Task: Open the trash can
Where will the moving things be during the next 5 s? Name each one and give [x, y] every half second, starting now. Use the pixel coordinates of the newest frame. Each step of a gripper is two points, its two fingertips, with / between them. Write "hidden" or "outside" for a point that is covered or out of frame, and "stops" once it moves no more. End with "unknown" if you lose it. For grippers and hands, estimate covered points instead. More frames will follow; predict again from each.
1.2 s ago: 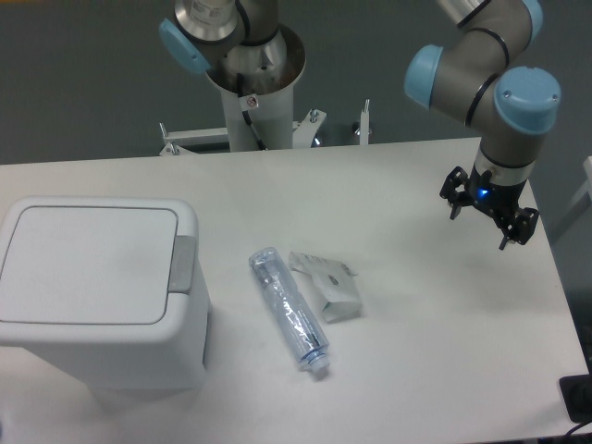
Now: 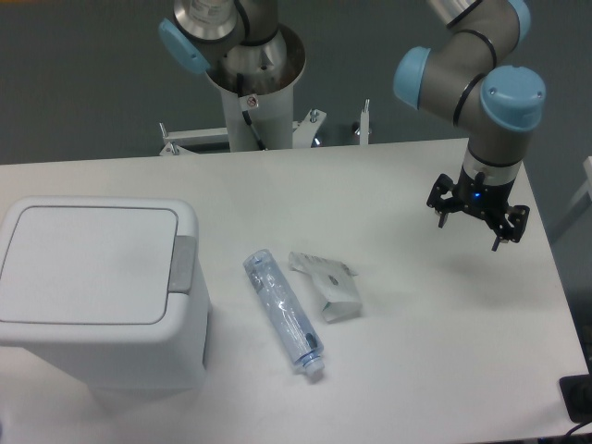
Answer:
white trash can lid: [88, 265] [88, 265] [88, 265] [88, 265] [88, 265] [88, 265] [60, 249] [16, 225] [14, 231] stops
gripper: [494, 246]/[444, 226] [470, 255]/[413, 239] [393, 294]/[329, 282] [312, 290]/[245, 268] [268, 303]/[199, 280] [256, 298]/[188, 277] [262, 289]/[195, 270] [263, 291]/[196, 272] [323, 288]/[251, 273] [418, 297]/[352, 290] [468, 272]/[413, 251]

